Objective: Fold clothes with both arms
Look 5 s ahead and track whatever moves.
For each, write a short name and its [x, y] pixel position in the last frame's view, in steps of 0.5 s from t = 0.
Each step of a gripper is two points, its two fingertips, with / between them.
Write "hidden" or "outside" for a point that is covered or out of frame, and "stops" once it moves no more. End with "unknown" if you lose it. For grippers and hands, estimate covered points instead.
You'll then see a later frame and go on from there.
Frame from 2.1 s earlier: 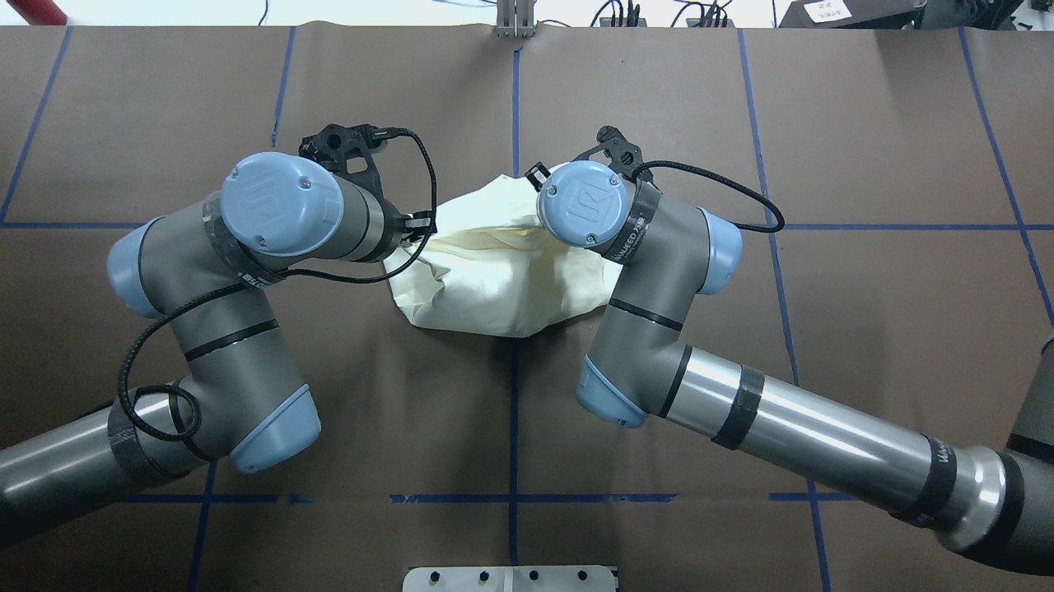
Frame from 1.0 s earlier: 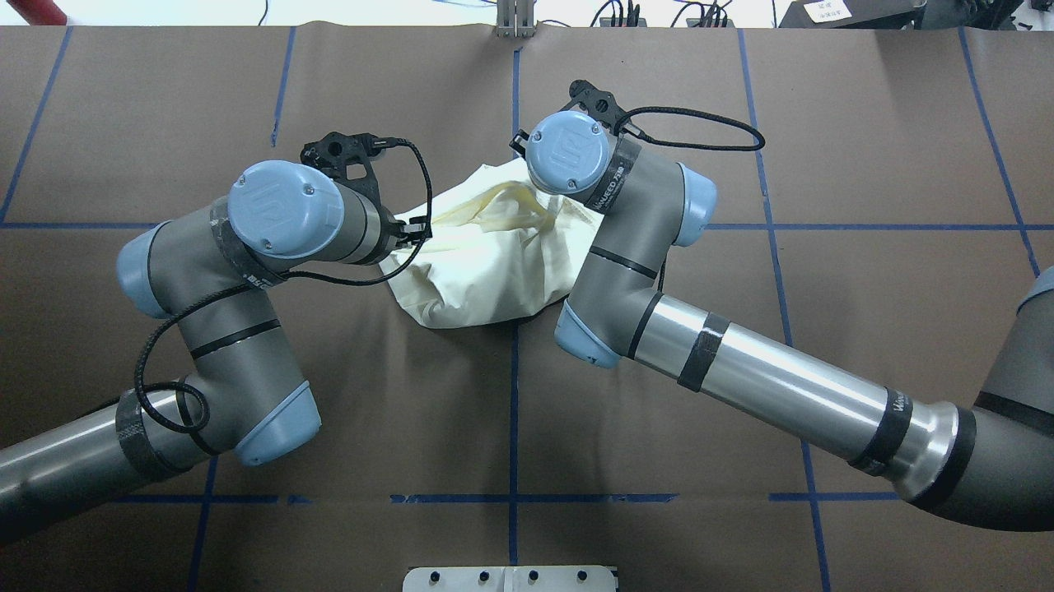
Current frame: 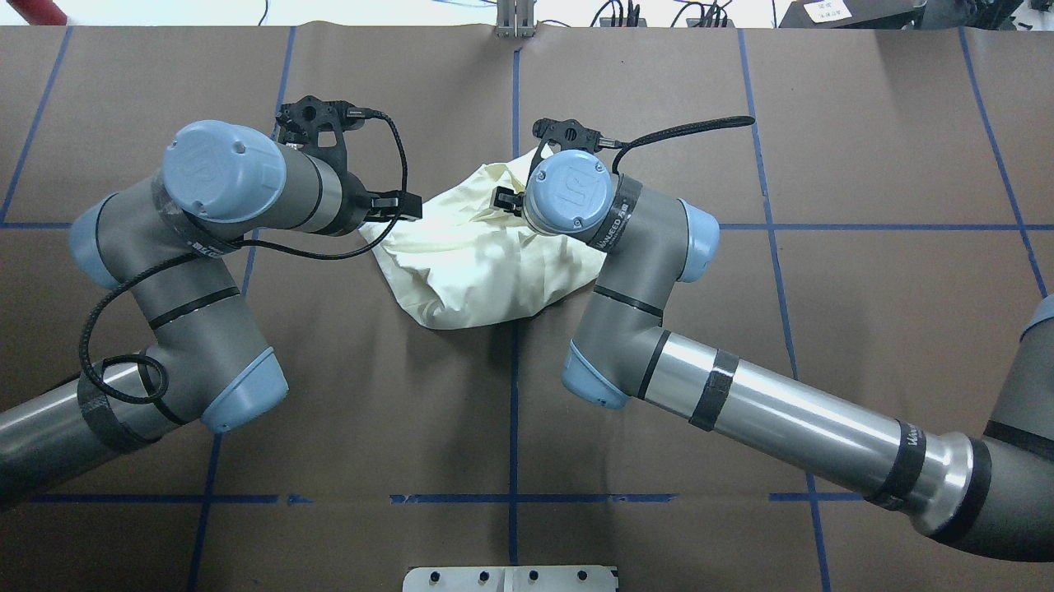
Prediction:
robot's left gripper: [349, 215]/[411, 214] [349, 215]/[410, 213] [349, 216]/[411, 214] [351, 217]/[413, 216] [376, 239]/[435, 239] [405, 294]/[458, 294] [425, 322]/[474, 320] [433, 329]/[482, 327] [433, 309]/[480, 307] [427, 291]/[473, 288] [425, 285]/[472, 281]
robot's right gripper: [512, 205]/[568, 218] [524, 223]/[580, 224] [542, 193]/[597, 194] [564, 125]/[619, 131] [584, 64]/[642, 76] [590, 69]/[648, 82] stops

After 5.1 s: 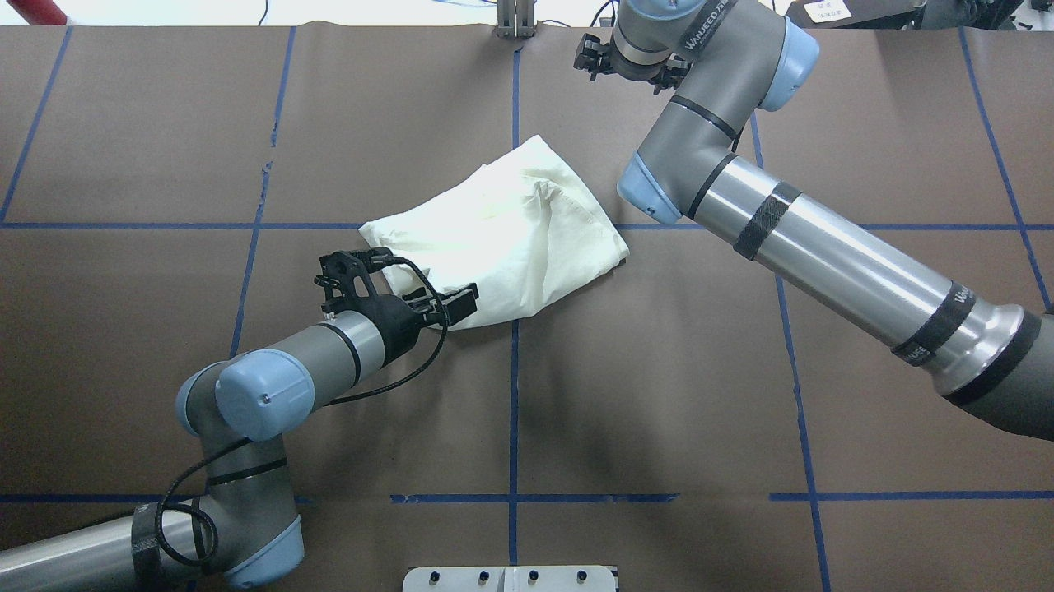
cream folded garment: [501, 237] [501, 237] [502, 238] [494, 238] [471, 228] [455, 221] [449, 221] stops
robot's left gripper: [427, 291]/[475, 289] [445, 323]/[490, 322] [469, 321]/[475, 321] [445, 318]/[448, 318] [384, 256]/[386, 257] [346, 240]/[348, 241] [331, 237]/[340, 242] [303, 183]/[341, 207] [322, 175]/[357, 208] [345, 205]/[373, 239] [343, 233]/[371, 265]

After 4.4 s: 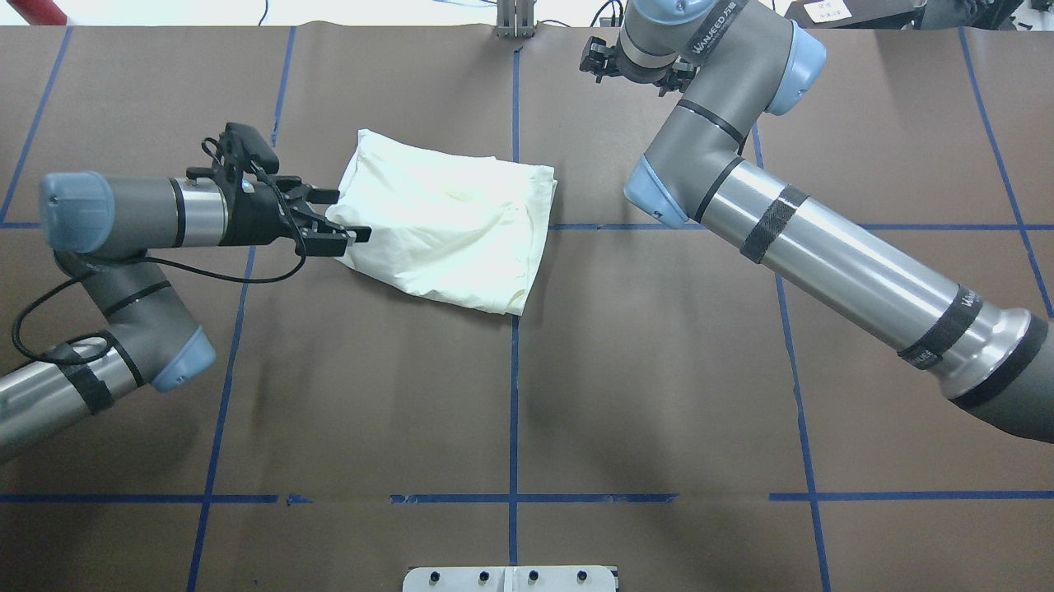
robot's left gripper: [342, 198]/[370, 233] [345, 231]/[372, 263] [336, 240]/[364, 271] [335, 242]/[365, 269] [314, 213]/[348, 227] [243, 147]/[284, 158] [85, 92]/[136, 121] outside outside outside outside
robot's right gripper: [601, 77]/[658, 90] [600, 78]/[657, 90] [601, 78]/[658, 91] [600, 80]/[657, 92] [601, 86]/[660, 97] [670, 81]/[732, 82] [858, 81]/[924, 66] outside outside outside outside

